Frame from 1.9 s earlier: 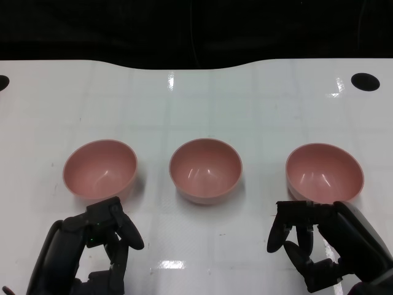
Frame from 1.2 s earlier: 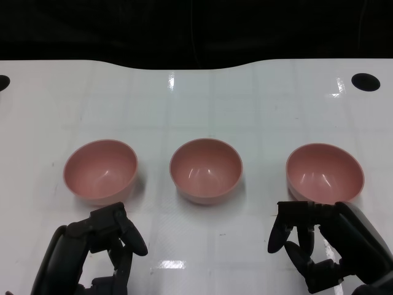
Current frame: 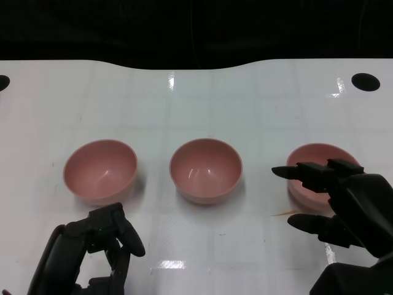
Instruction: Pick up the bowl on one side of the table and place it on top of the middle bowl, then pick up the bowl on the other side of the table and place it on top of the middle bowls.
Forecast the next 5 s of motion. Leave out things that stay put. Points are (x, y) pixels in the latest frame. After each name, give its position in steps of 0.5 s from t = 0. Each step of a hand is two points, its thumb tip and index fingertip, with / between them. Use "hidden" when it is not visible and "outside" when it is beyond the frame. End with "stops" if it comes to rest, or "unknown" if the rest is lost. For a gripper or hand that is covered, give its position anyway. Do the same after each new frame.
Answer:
pink bowl: (324, 177) (324, 177) (324, 177) (324, 176) (325, 174) (326, 168) (314, 146) (288, 123) (246, 125) (227, 146) (216, 160)
left robot hand: (127, 246)/(142, 255) (129, 246)/(145, 256) (132, 244)/(146, 253) (132, 243)/(147, 251) (133, 242)/(147, 251) (133, 242)/(148, 251) (133, 242)/(149, 250) (134, 241)/(150, 250) (136, 241)/(152, 250) (139, 241)/(155, 250) (141, 242)/(158, 251)
right robot hand: (288, 220)/(272, 170) (299, 219)/(286, 154) (303, 214)/(289, 155) (310, 217)/(299, 170) (309, 215)/(300, 180) (308, 203)/(297, 176) (296, 184)/(288, 163) (272, 168)/(269, 151) (234, 171)/(232, 153) (221, 188)/(216, 169) (212, 200)/(206, 181)

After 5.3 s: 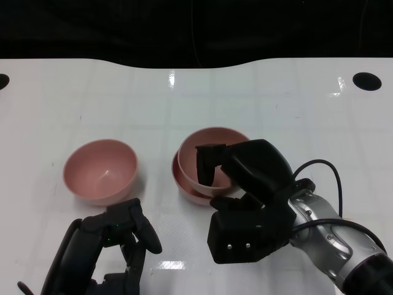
pink bowl: (216, 162) (198, 168) stops
pink bowl: (208, 173) (200, 174) stops
left robot hand: (142, 242)/(159, 252) (144, 245)/(160, 255) (144, 246)/(161, 256) (142, 244)/(158, 255) (139, 243)/(155, 253) (131, 242)/(147, 252) (126, 232)/(146, 220) (126, 234)/(136, 177) (112, 219)/(121, 150) (110, 219)/(121, 163) (102, 214)/(111, 180)
right robot hand: (211, 202)/(205, 184) (193, 200)/(176, 174) (195, 202)/(171, 154) (216, 218)/(192, 161) (240, 231)/(216, 174) (273, 237)/(251, 211) (295, 232)/(276, 241) (302, 233)/(289, 246) (300, 234)/(288, 247) stops

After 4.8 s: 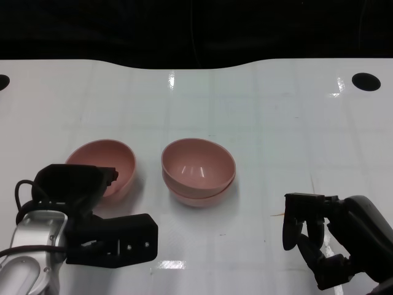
pink bowl: (99, 173) (88, 171) (93, 147) (152, 133) (192, 144) (211, 151) (199, 151) (195, 160) stops
left robot hand: (102, 219)/(115, 177) (103, 205)/(104, 184) (107, 187)/(106, 166) (130, 159)/(140, 135) (158, 153)/(171, 137) (173, 151)/(186, 142) (168, 156)/(176, 151) (156, 185)/(177, 162) (162, 199)/(187, 139) (168, 211)/(182, 137) (162, 229)/(172, 176)

